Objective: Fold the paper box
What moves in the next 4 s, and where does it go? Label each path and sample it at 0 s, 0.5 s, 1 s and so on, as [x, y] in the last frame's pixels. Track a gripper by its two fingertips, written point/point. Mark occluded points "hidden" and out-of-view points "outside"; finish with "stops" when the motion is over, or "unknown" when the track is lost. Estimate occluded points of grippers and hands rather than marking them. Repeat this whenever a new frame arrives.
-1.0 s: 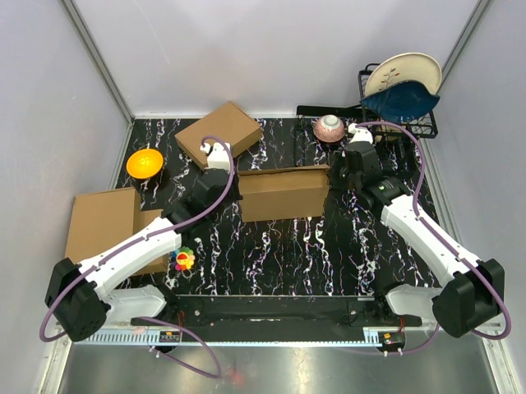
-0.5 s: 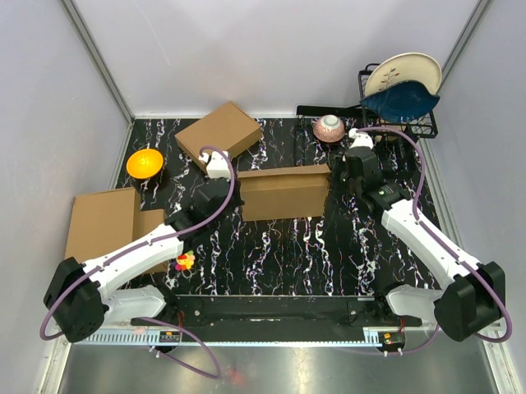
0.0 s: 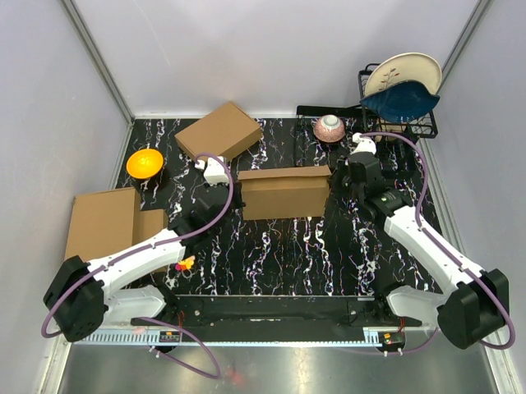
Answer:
brown cardboard box with lid flap: [285, 193] [286, 194] [286, 194] [280, 196] [271, 195] stops
left gripper: [245, 204]/[241, 184] [245, 204]/[241, 184] [246, 204]/[242, 184] [239, 208]/[234, 186] [225, 202]/[220, 178] [214, 204]/[207, 182] [217, 193]/[213, 173] [237, 200]/[239, 181] [236, 208]/[235, 187]
right gripper: [330, 176]/[333, 185] [325, 176]/[331, 186] [321, 176]/[328, 187] [315, 174]/[322, 186] [311, 176]/[318, 188] stops

